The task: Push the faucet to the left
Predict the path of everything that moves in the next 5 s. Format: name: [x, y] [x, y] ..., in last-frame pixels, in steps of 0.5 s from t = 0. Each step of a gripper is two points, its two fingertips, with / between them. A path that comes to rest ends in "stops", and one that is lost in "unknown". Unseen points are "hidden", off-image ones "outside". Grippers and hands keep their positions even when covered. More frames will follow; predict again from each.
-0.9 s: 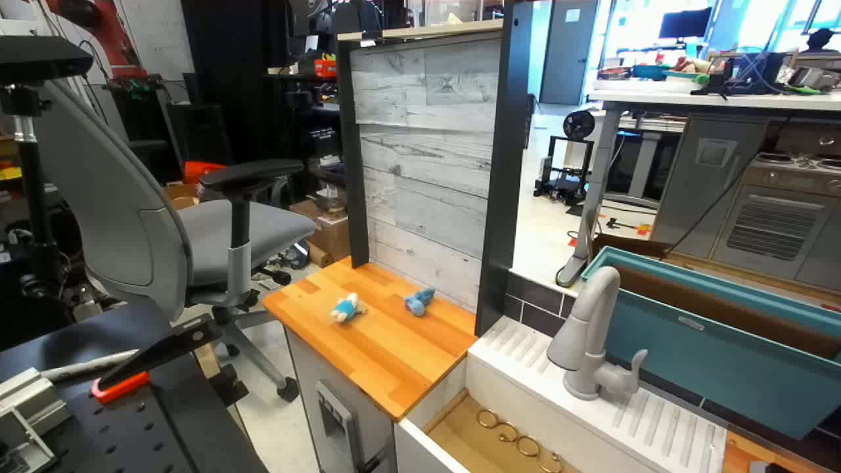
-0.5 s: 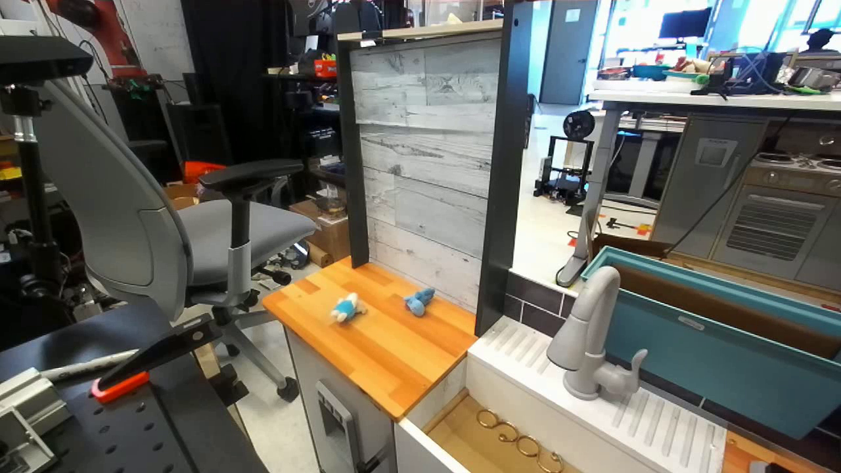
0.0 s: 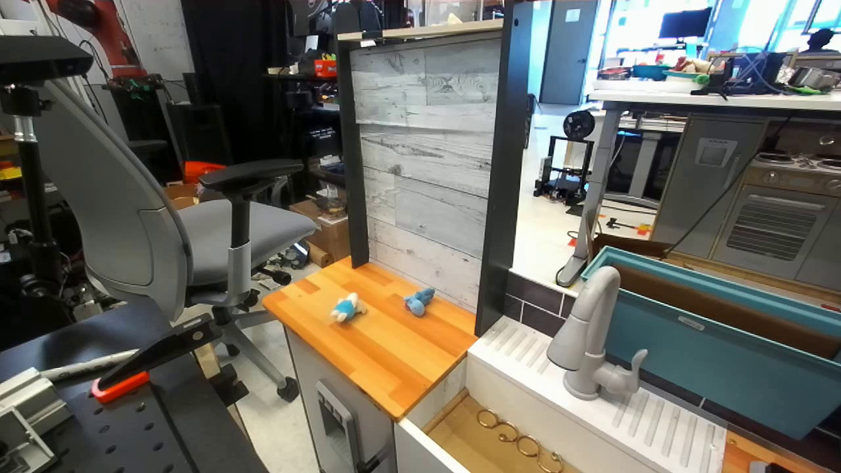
gripper: outside [104, 17]/[91, 57] [323, 220]/[264, 213] [440, 335]/[376, 302] [523, 344]/[461, 303] [587, 339]/[522, 296] [583, 373]/[523, 326] [566, 364]/[511, 323] [570, 362]/[512, 326] [565, 359]/[506, 328] [480, 309]/[436, 285]

